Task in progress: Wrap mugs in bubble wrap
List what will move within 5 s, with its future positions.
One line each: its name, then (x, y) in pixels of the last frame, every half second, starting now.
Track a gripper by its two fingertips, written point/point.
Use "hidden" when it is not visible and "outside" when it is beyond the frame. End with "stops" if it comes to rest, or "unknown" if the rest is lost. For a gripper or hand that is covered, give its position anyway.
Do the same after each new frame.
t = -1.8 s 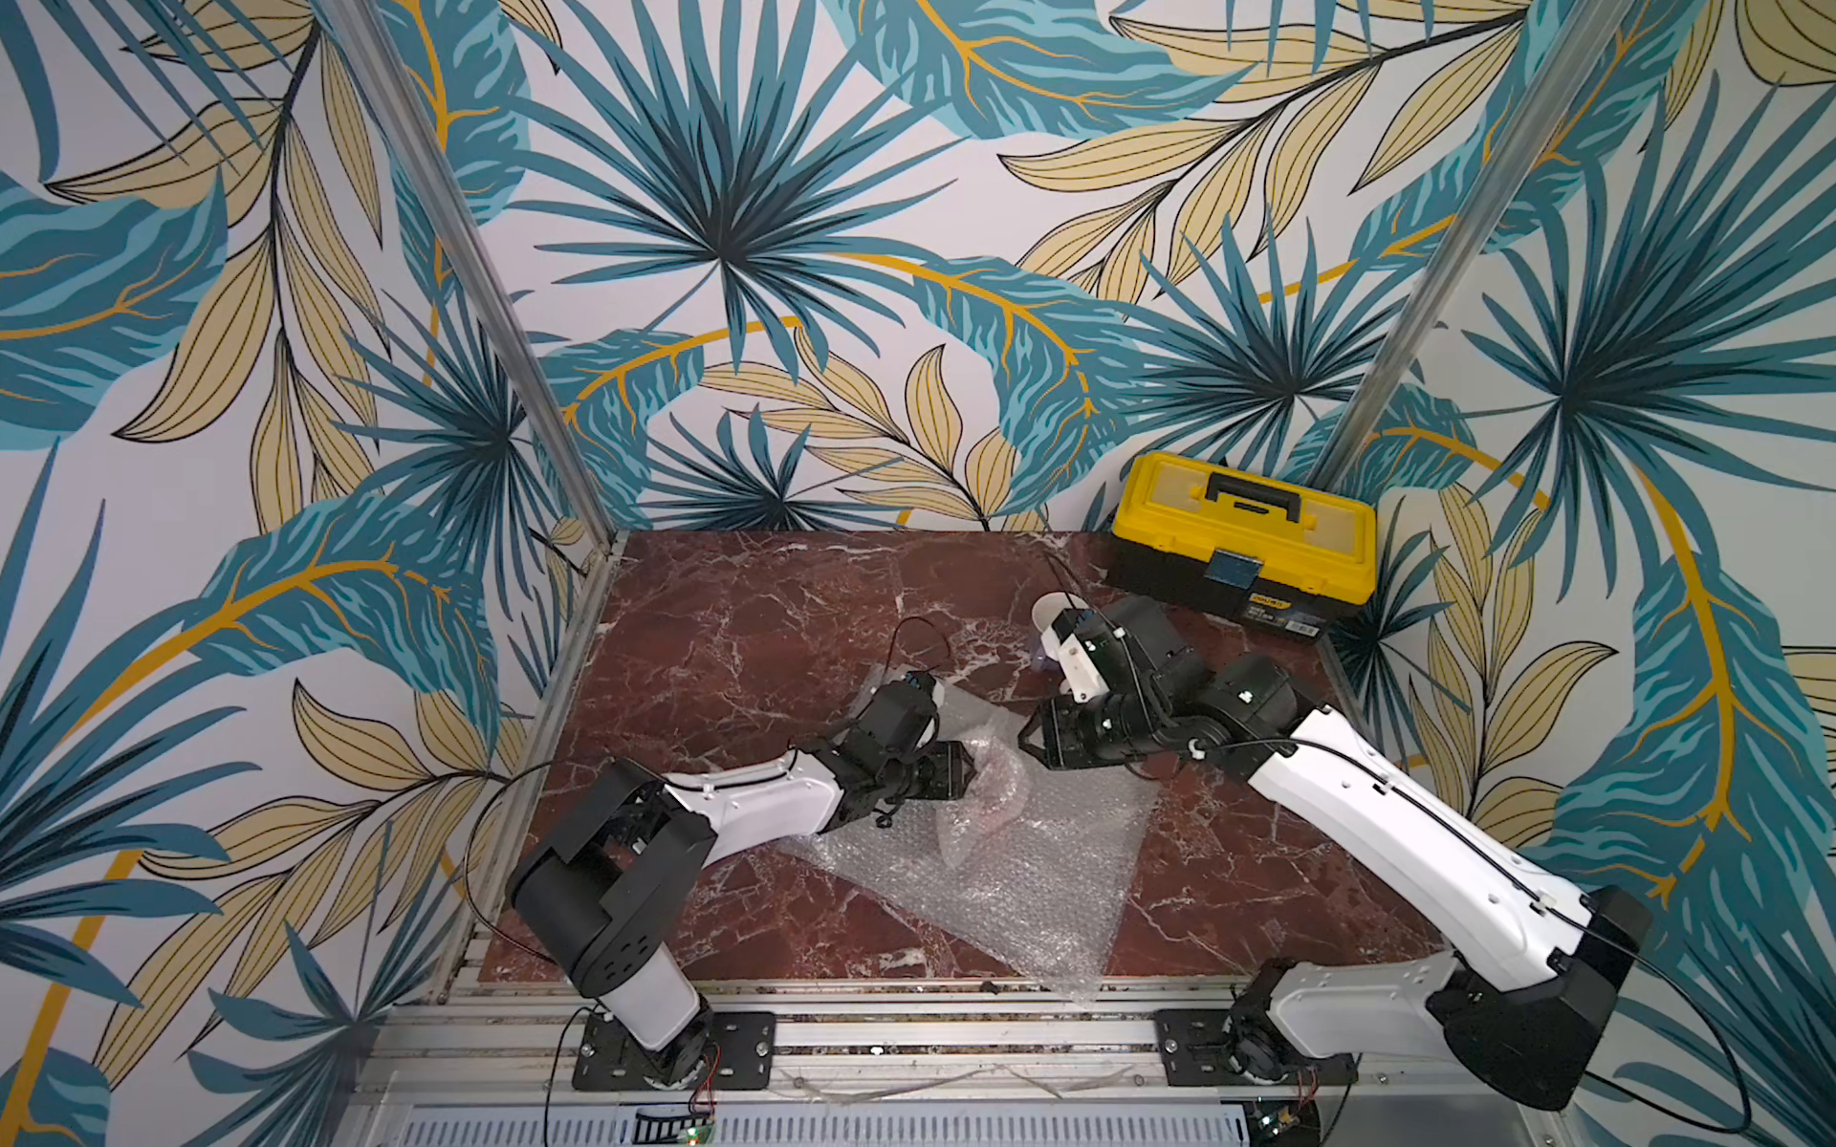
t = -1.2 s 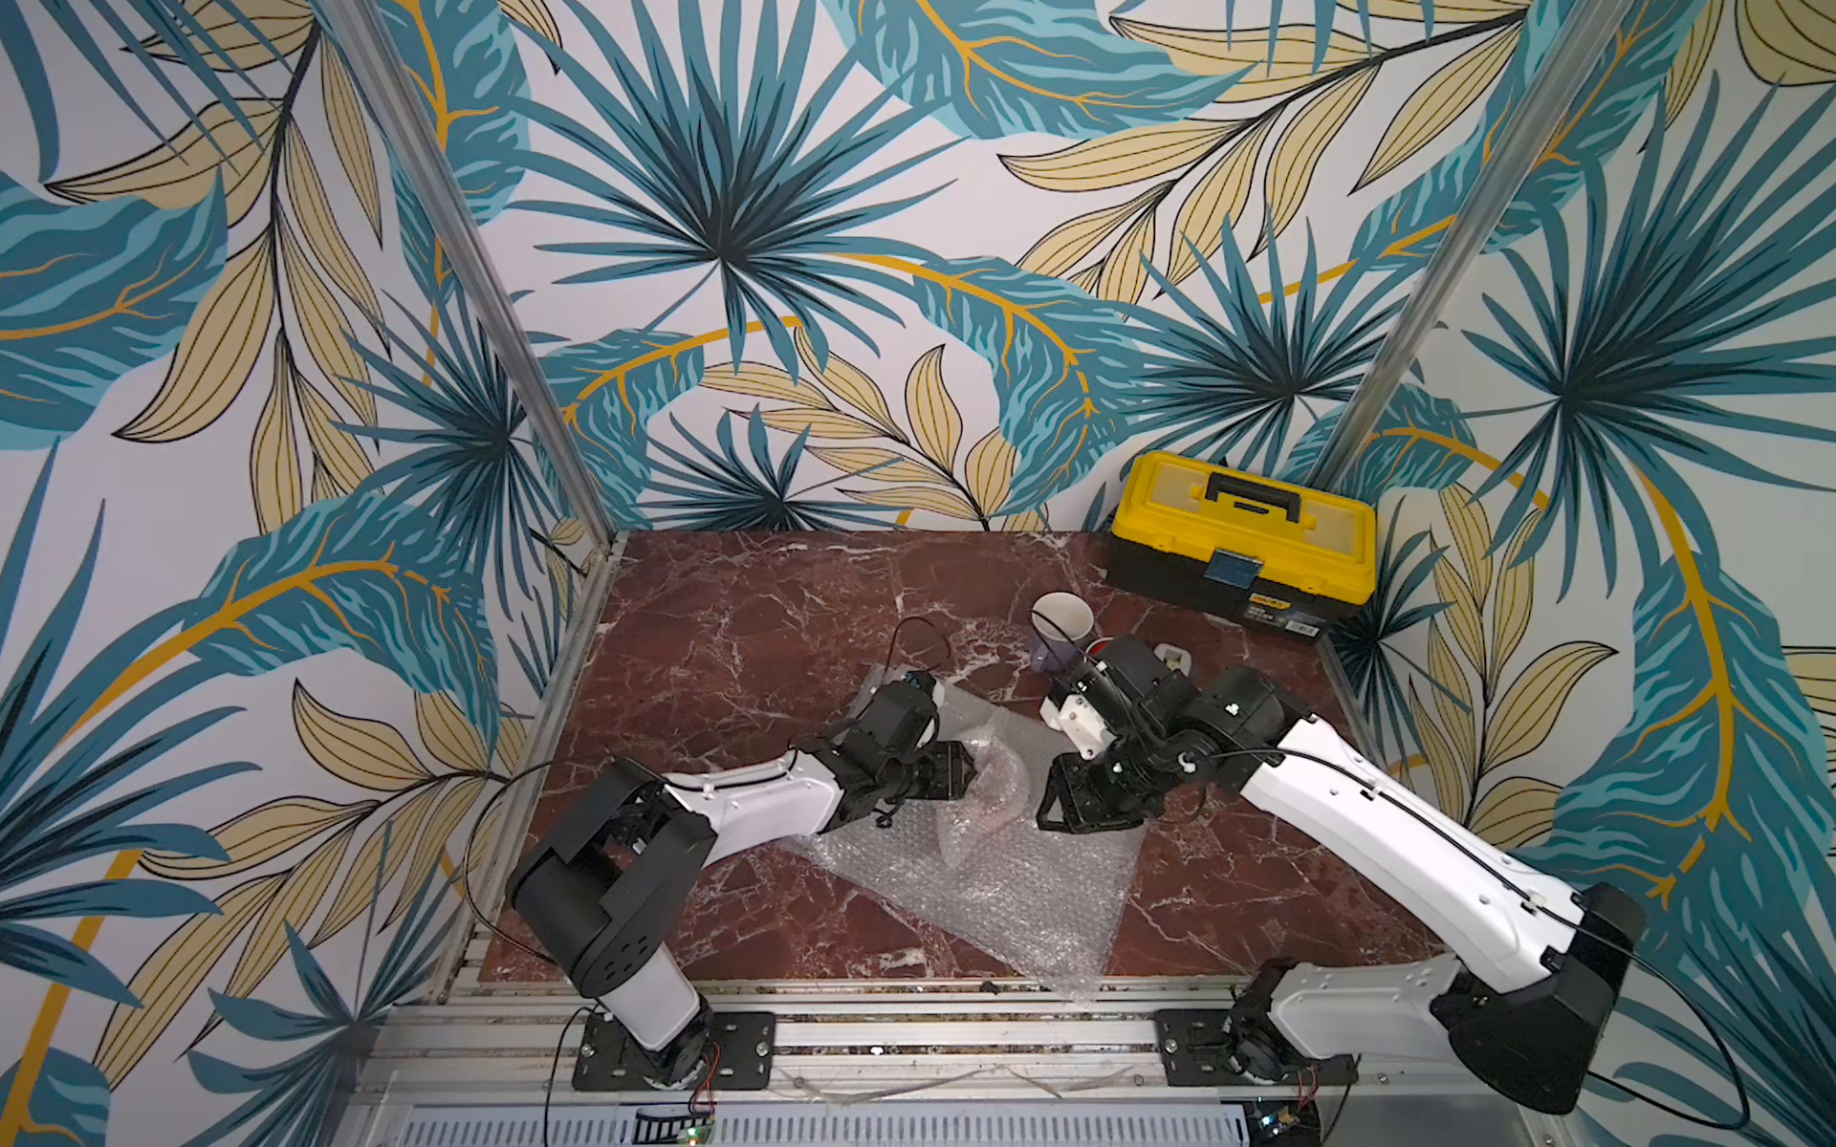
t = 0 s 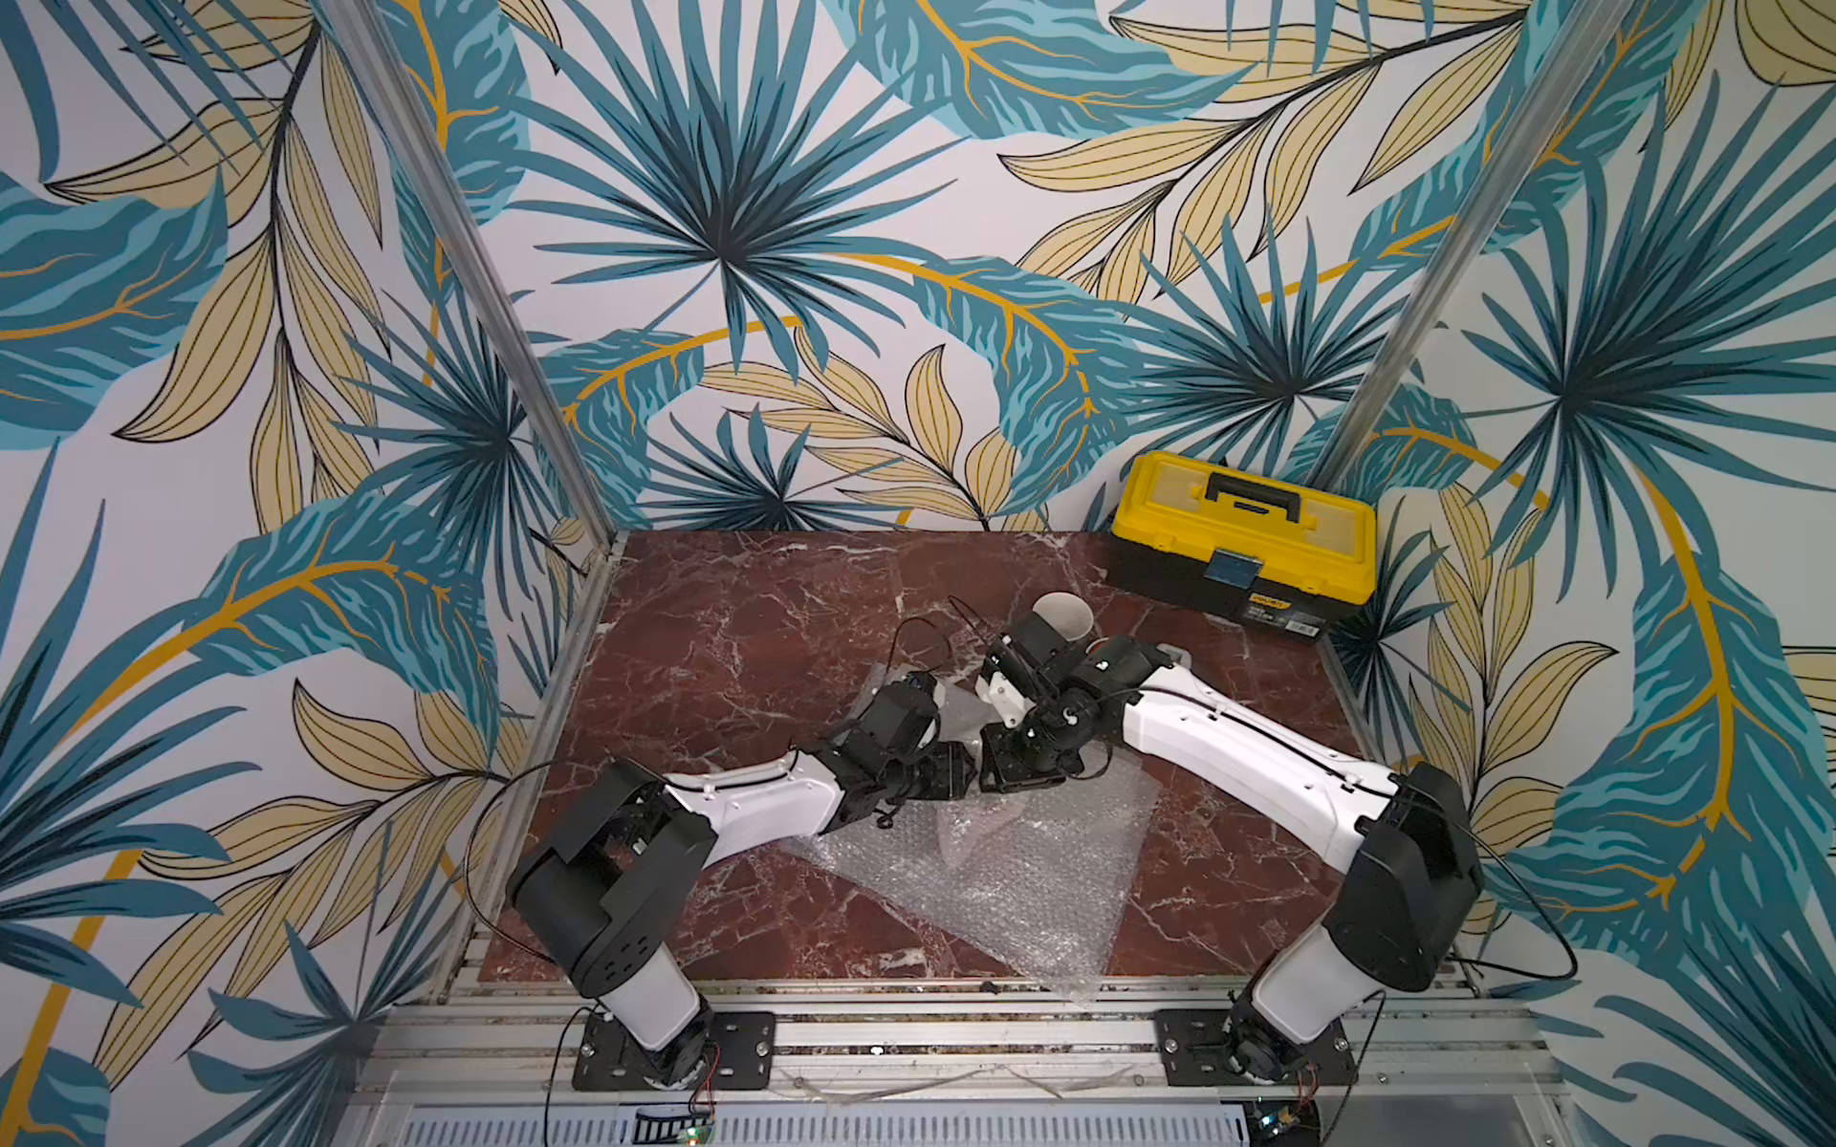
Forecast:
robot's right gripper: (981, 787)/(1003, 783) (970, 767)/(992, 764) (974, 755)/(990, 754) (971, 749)/(982, 748) (969, 745)/(979, 745) (958, 725)/(971, 726) (970, 703)/(1013, 702) (973, 735)/(1018, 729) (971, 728)/(1015, 725) (969, 720)/(1011, 720) (1003, 736)/(1052, 739)

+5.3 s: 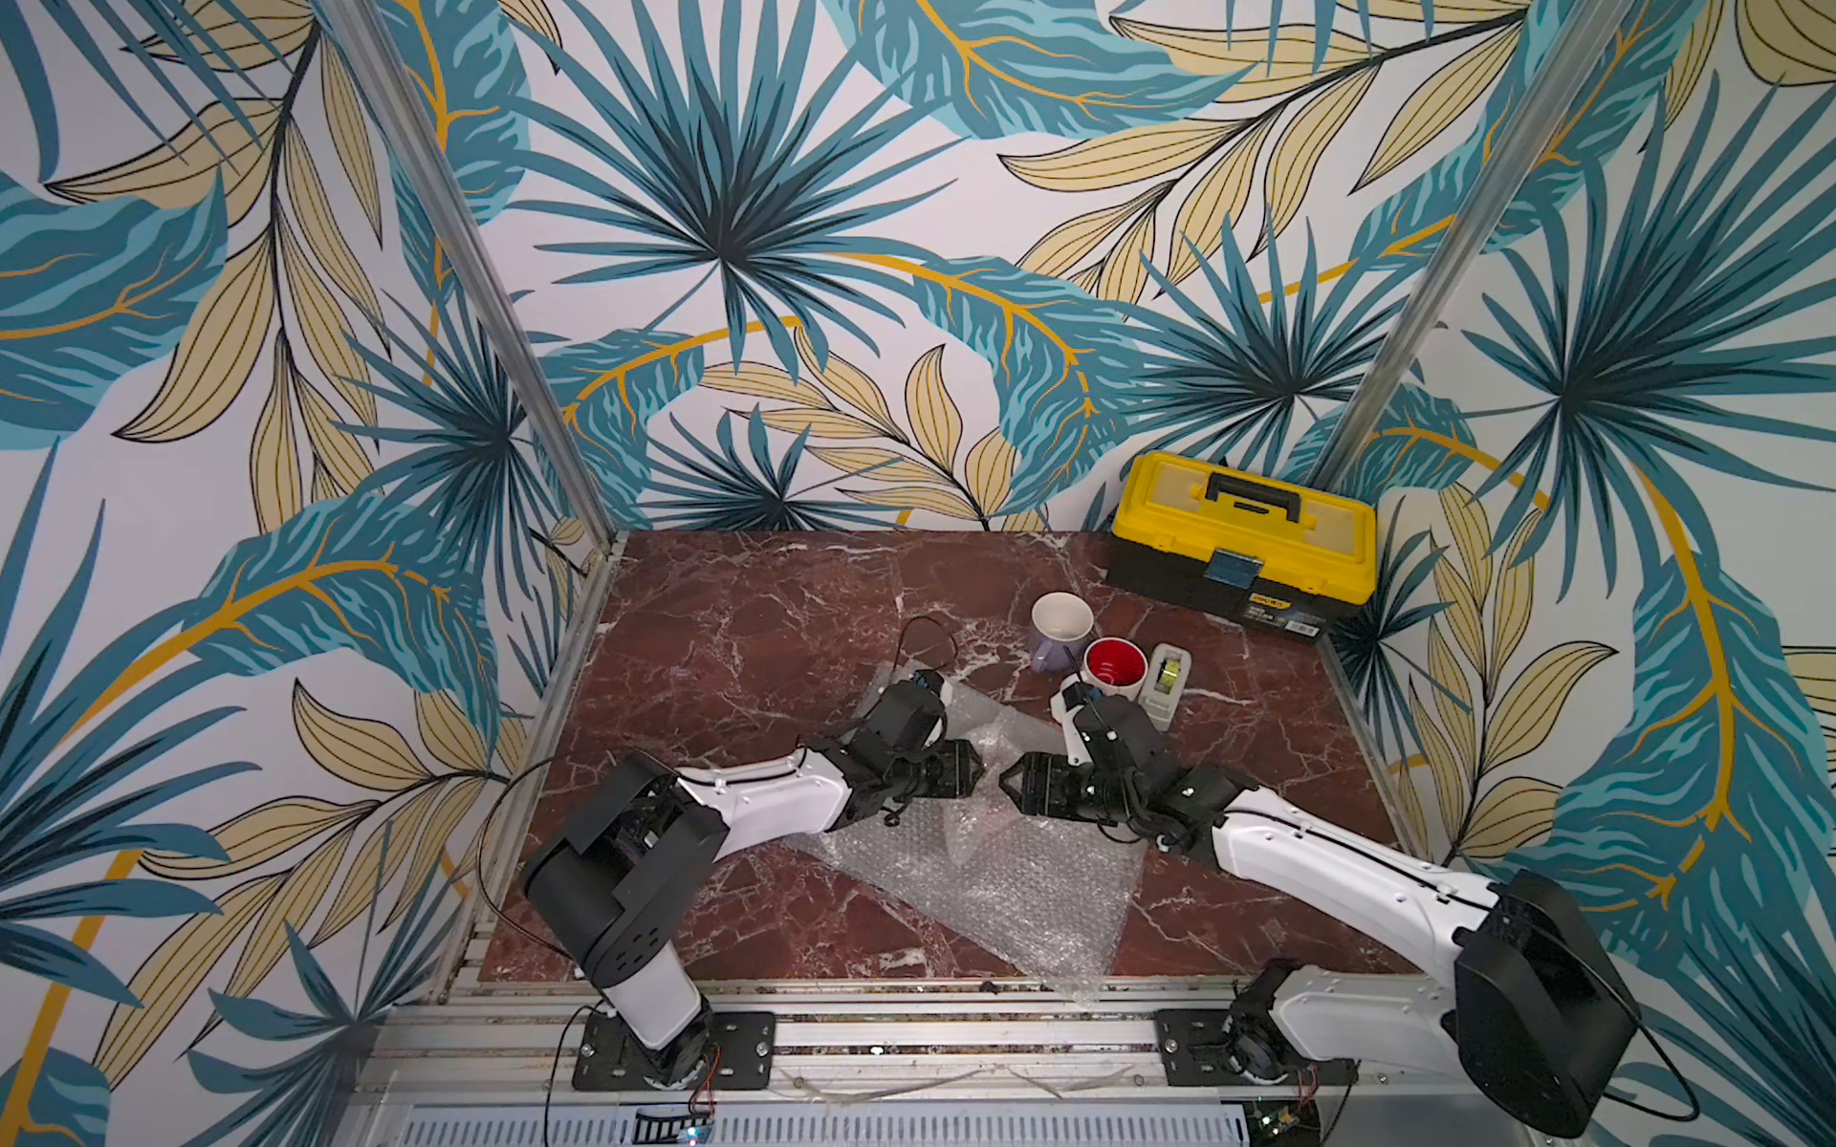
robot's left gripper: (952, 768)/(985, 769) (953, 769)/(985, 770) (953, 769)/(985, 770) (953, 769)/(985, 770) (953, 768)/(985, 769) (953, 769)/(985, 769) (939, 767)/(975, 766) (933, 748)/(986, 752) (934, 750)/(981, 752) (924, 748)/(984, 745) (946, 791)/(1012, 809)
robot's right gripper: (1002, 780)/(1047, 786) (1002, 786)/(1043, 794) (1024, 799)/(1038, 799) (1013, 813)/(1014, 813) (1044, 782)/(1066, 786) (997, 779)/(1031, 785) (1001, 782)/(1033, 789) (998, 781)/(1031, 788) (998, 780)/(1030, 788) (998, 773)/(1034, 781) (1082, 719)/(1127, 730)

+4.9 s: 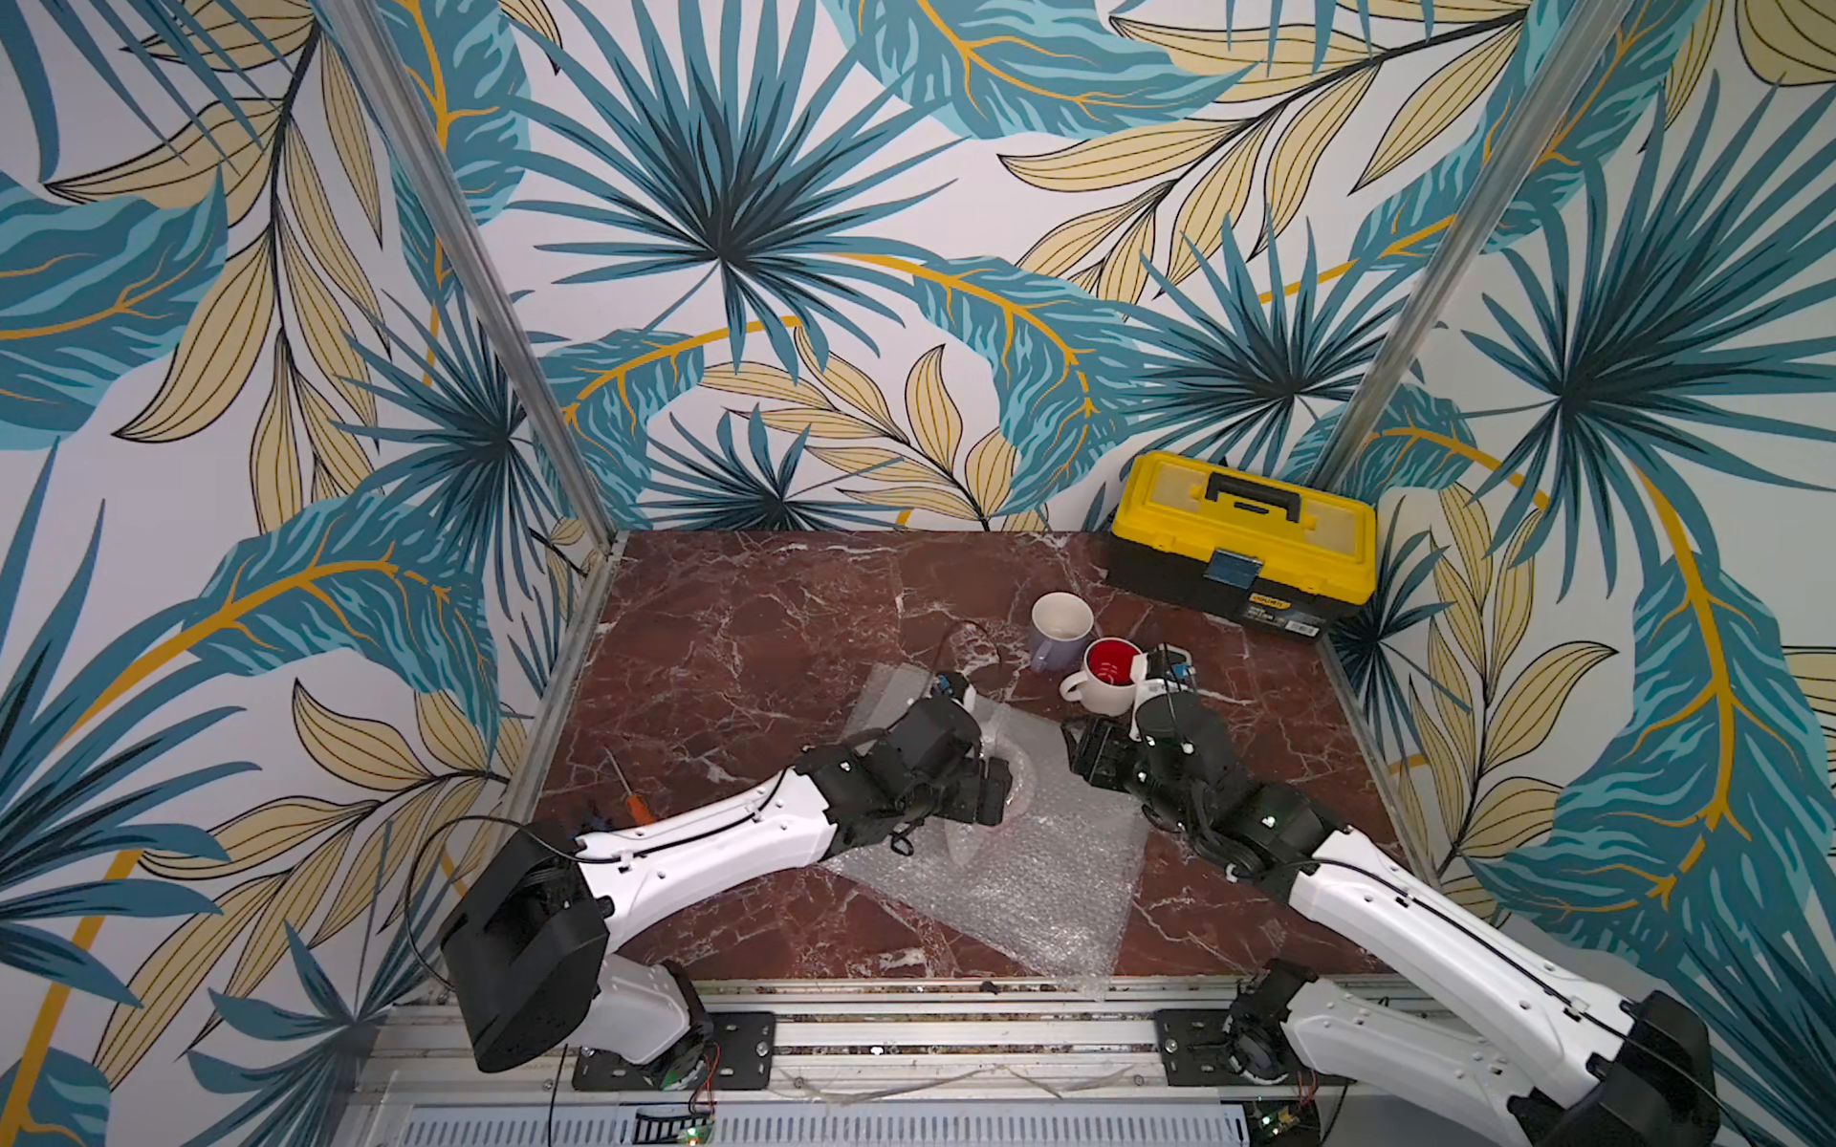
bubble-wrapped pink mug: (987, 791) (990, 794) (984, 797) (972, 776) (841, 629) (791, 591) (769, 588) stops
robot's left gripper: (940, 766)/(1008, 779) (934, 818)/(986, 832) (951, 826)/(966, 830) (938, 812)/(949, 815) (809, 636)/(819, 637) (755, 620)/(764, 621) (729, 609)/(793, 610) (771, 660)/(840, 646) (783, 734)/(843, 716) (897, 725)/(933, 727) (894, 725)/(925, 723)
robot's right gripper: (1065, 721)/(1108, 732) (1095, 725)/(1141, 736) (1091, 729)/(1136, 739) (1093, 731)/(1138, 741) (1088, 732)/(1138, 737) (1103, 720)/(1155, 723) (1076, 691)/(1120, 703) (1032, 642)/(1067, 658) (1033, 639)/(1058, 649) (1043, 642)/(1052, 645) (1072, 622)/(1081, 626)

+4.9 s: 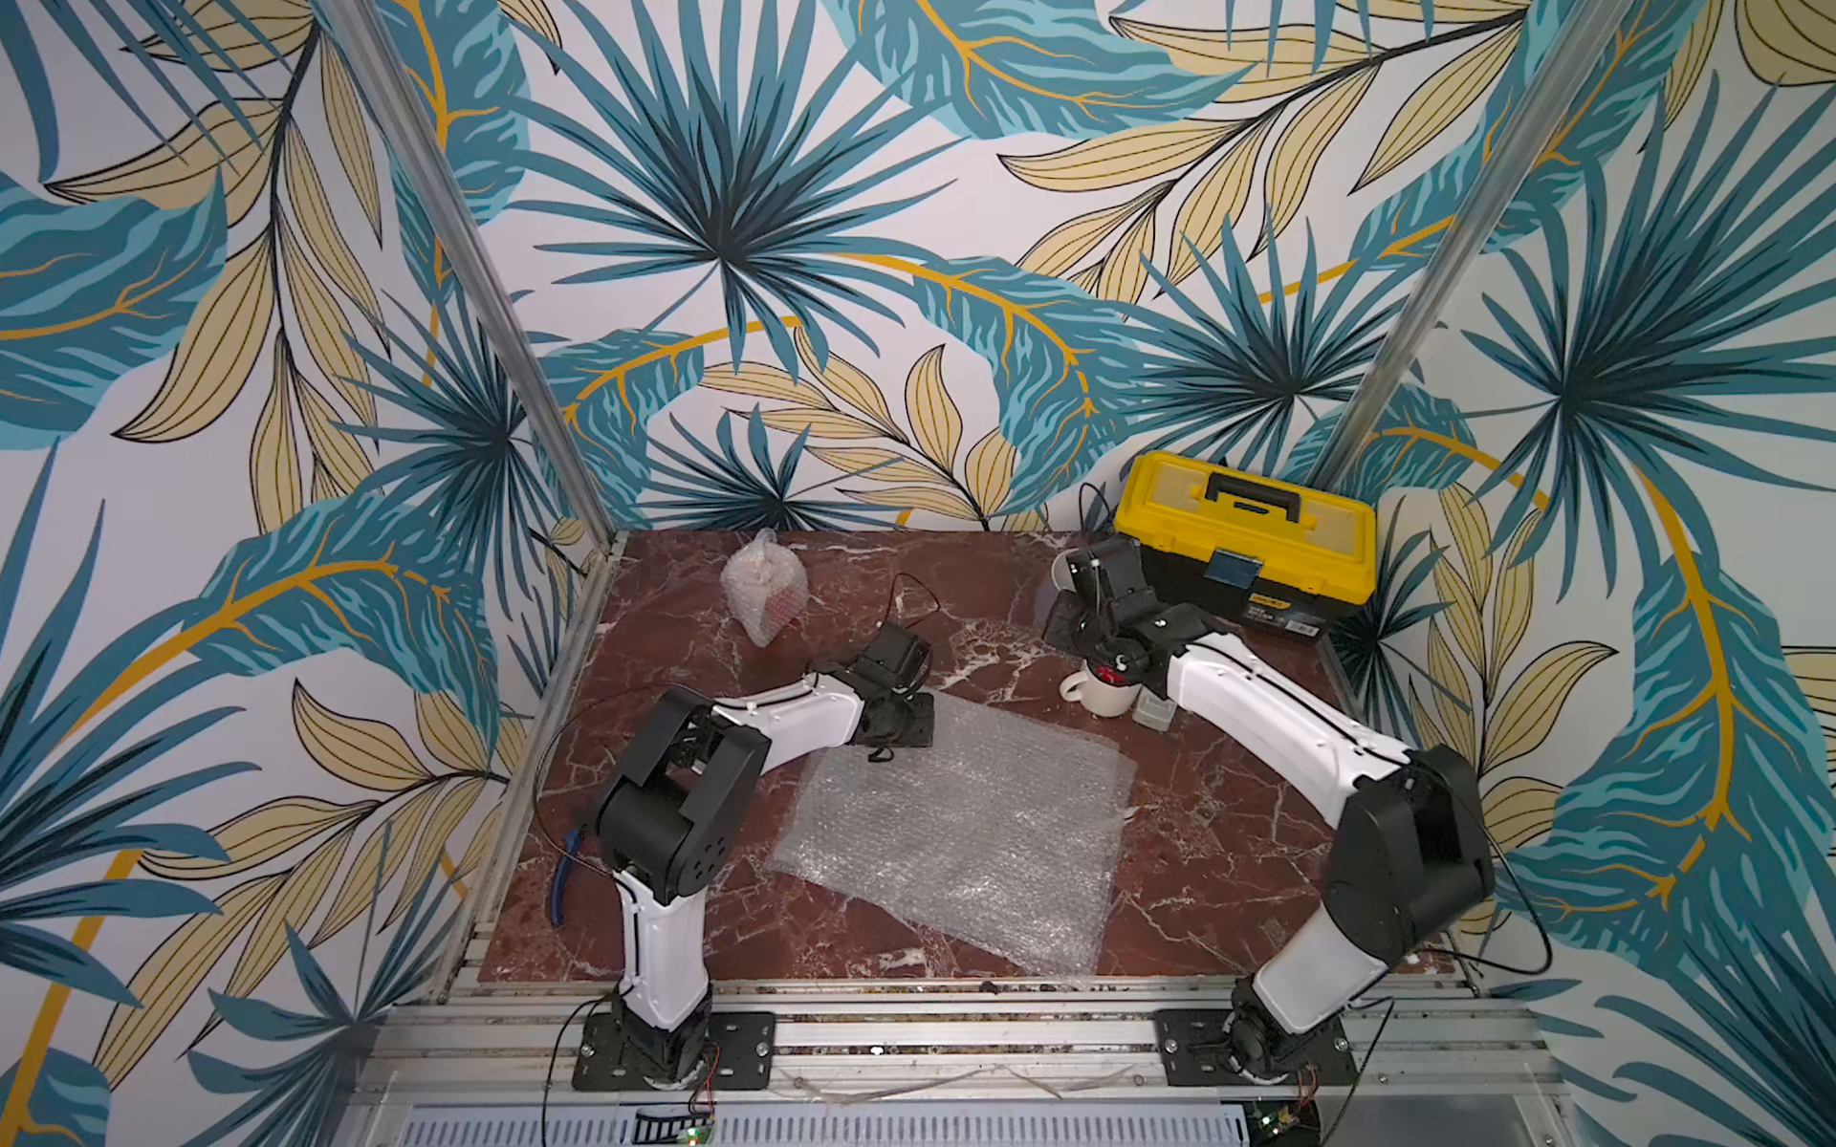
lavender mug: (1070, 594) (1044, 643) (987, 697) hidden hidden (929, 763) stops
robot's left gripper: (899, 728)/(930, 728) (856, 726)/(889, 717) (792, 700)/(858, 671) (749, 748)/(816, 712) (751, 744)/(821, 717) (837, 763)/(905, 755) (869, 760)/(934, 757) (881, 757)/(947, 758) (882, 755)/(948, 756) (882, 749)/(948, 749) (878, 711)/(947, 701)
robot's right gripper: (1063, 619)/(1073, 623) (1059, 668)/(1069, 671) (964, 769)/(974, 769) (930, 781)/(941, 783) (910, 792)/(937, 796) (996, 742)/(1032, 748) (1070, 750)/(1100, 761) (1058, 745)/(1083, 758) (1050, 727)/(1071, 739) (1053, 728)/(1055, 729) (1004, 741)/(1005, 741)

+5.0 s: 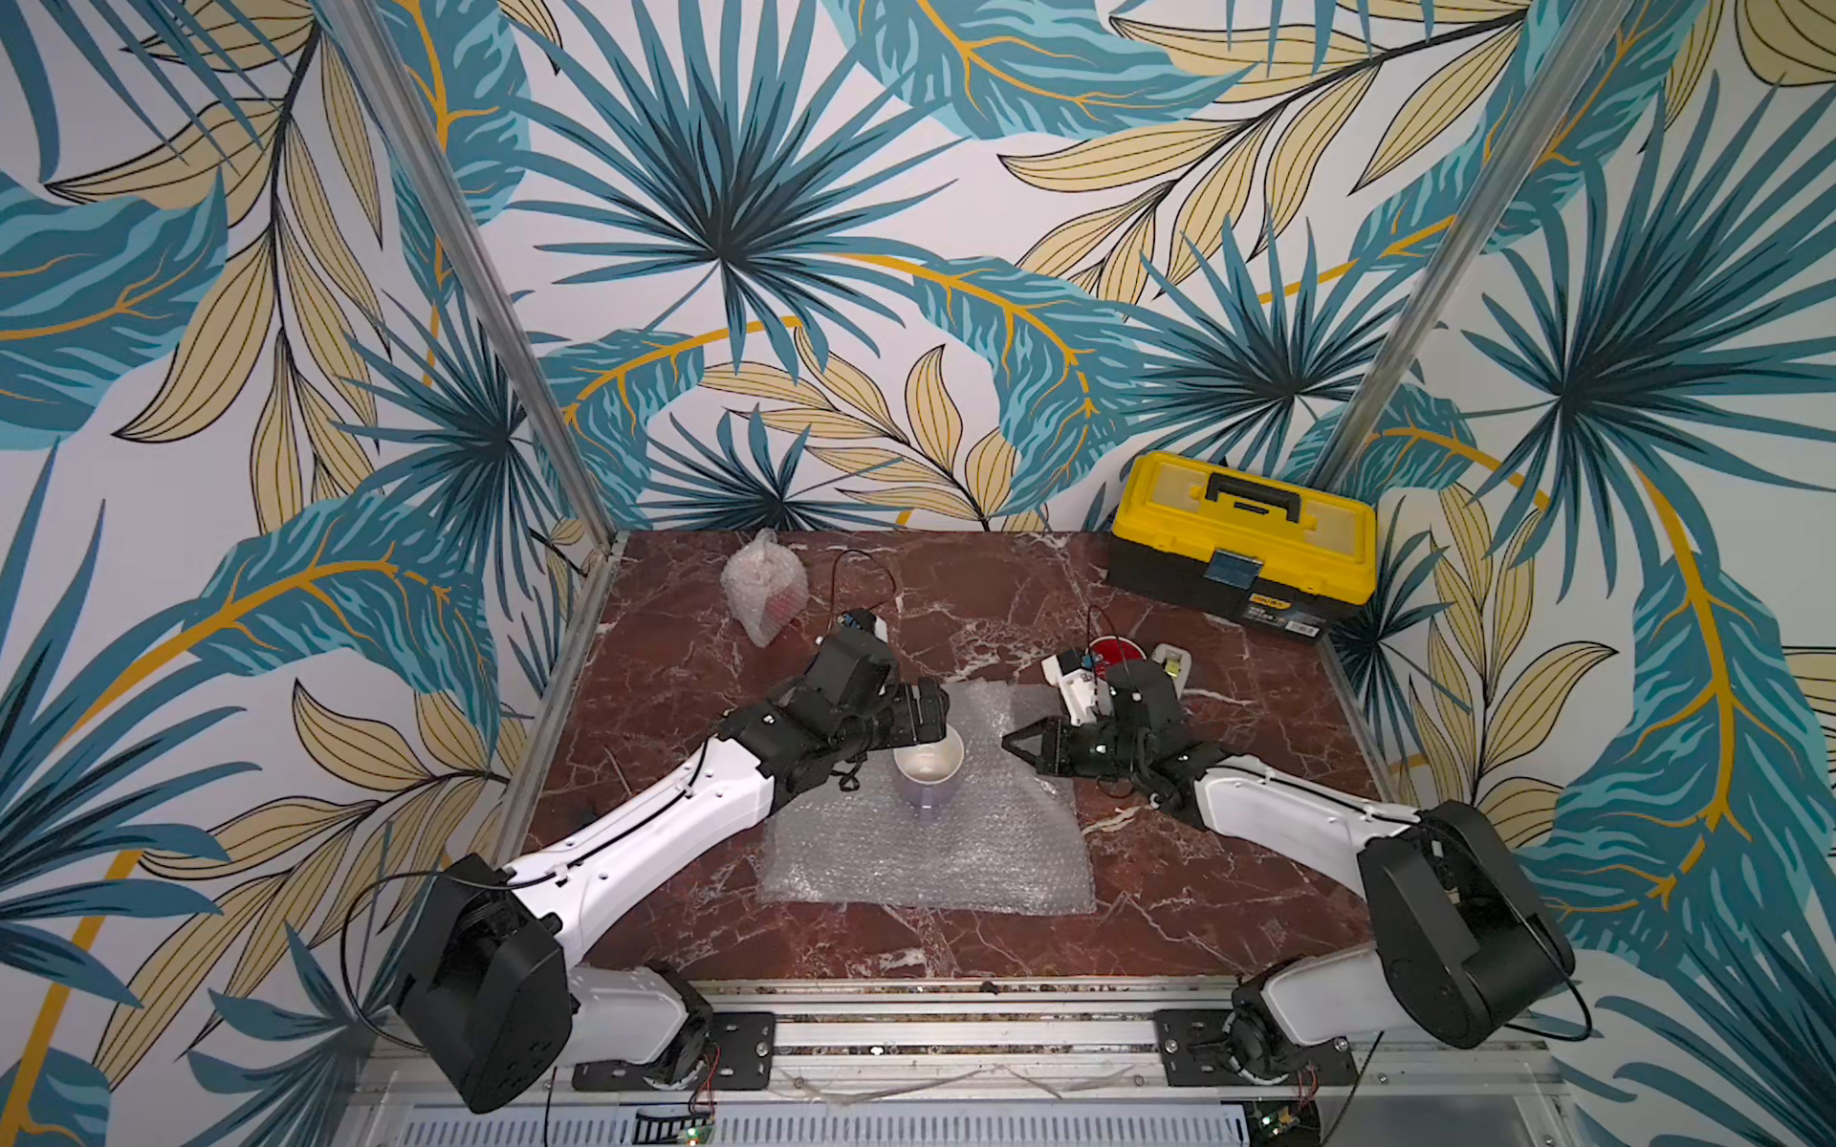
robot's left gripper: (878, 711)/(947, 701) (854, 715)/(923, 693) (863, 737)/(928, 715) (882, 751)/(939, 734) (884, 758)/(941, 741) (881, 766)/(939, 749) (876, 773)/(937, 754) (869, 783)/(929, 766) stops
robot's right gripper: (1004, 741)/(1005, 741) (967, 761)/(968, 760) (968, 792)/(968, 791) (967, 798)/(970, 796) (979, 785)/(999, 775) (998, 802)/(1044, 799) (1004, 807)/(1049, 807) (1021, 821)/(1058, 824) (1059, 877)/(1098, 885) (1074, 863)/(1082, 864) (1084, 825)/(1086, 826)

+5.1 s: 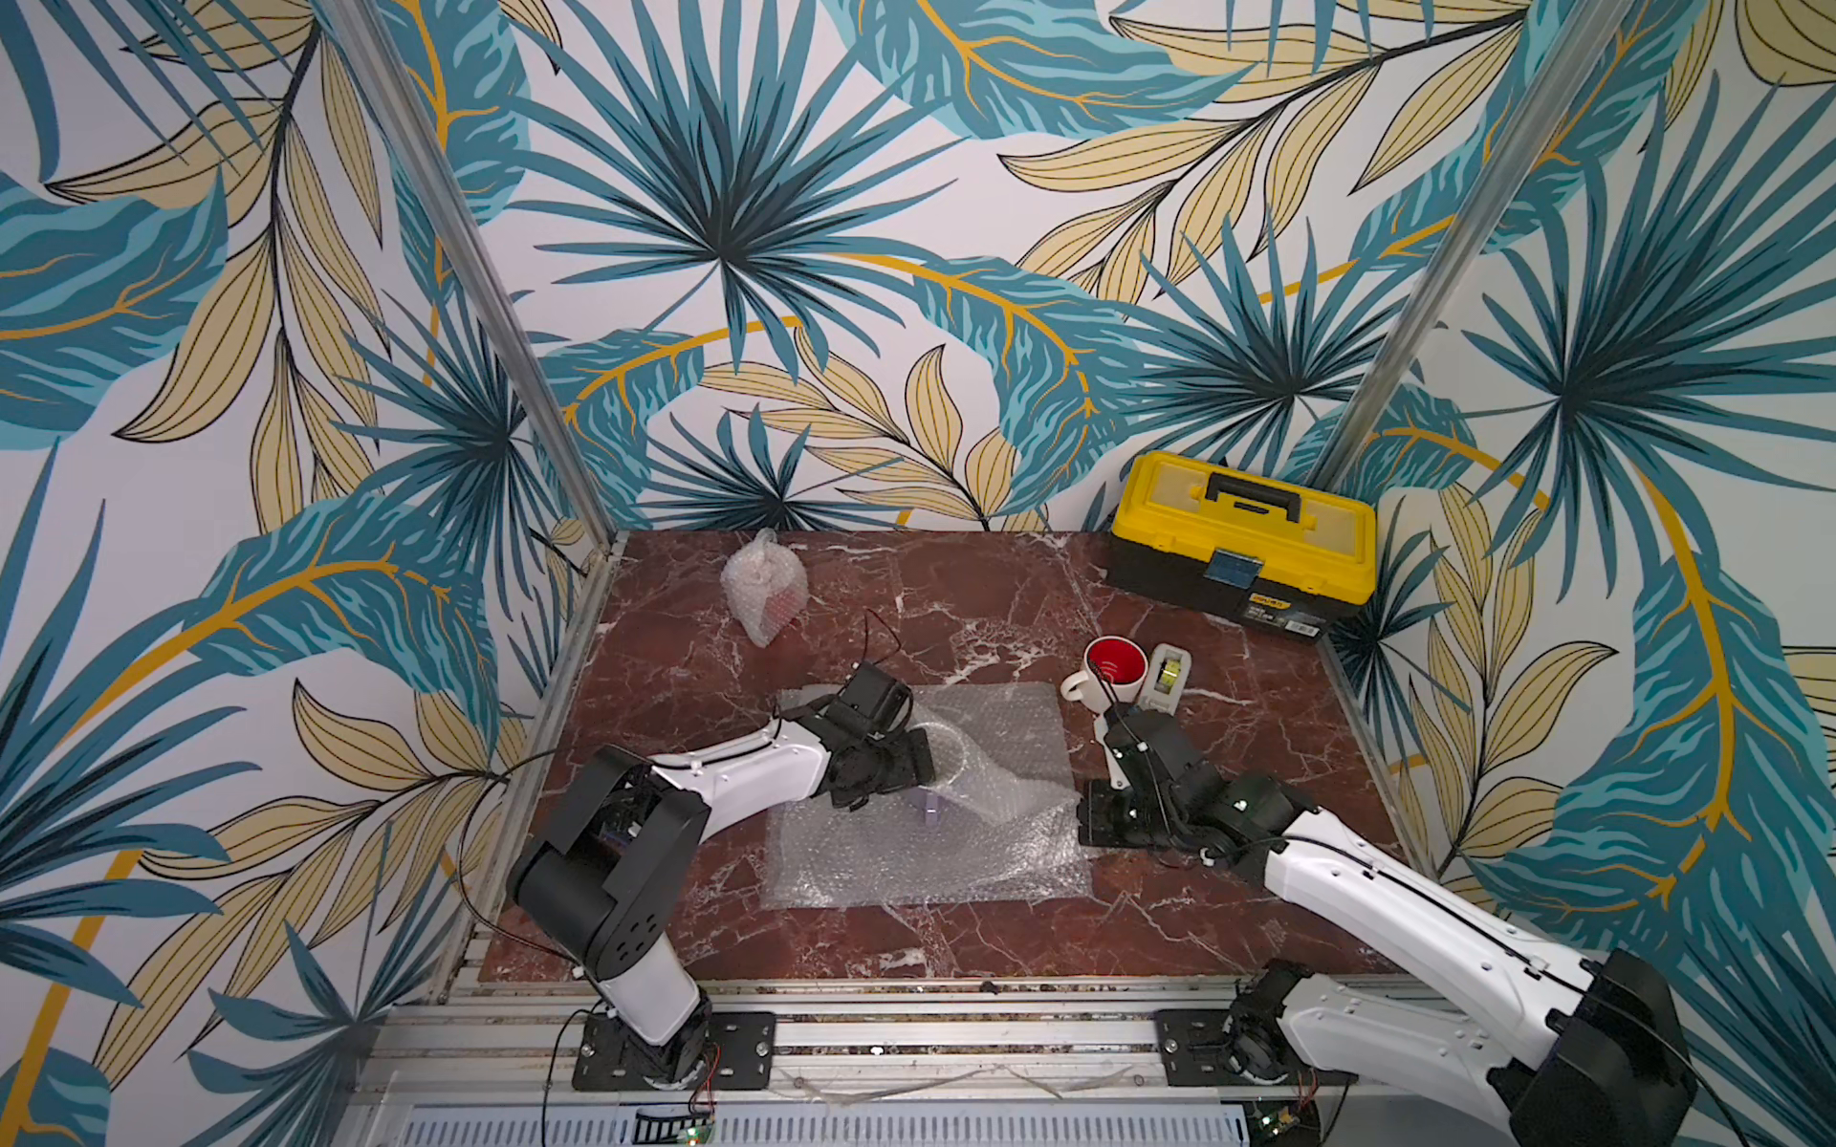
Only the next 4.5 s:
robot's right gripper: (1079, 812)/(1080, 812) (992, 730)/(994, 730) (921, 723)/(922, 723) (921, 740)/(923, 740) (916, 750)/(917, 750) (916, 753)/(918, 753) (915, 753)/(917, 754) (912, 751)/(918, 751) (945, 730)/(975, 730) (938, 754)/(976, 750)

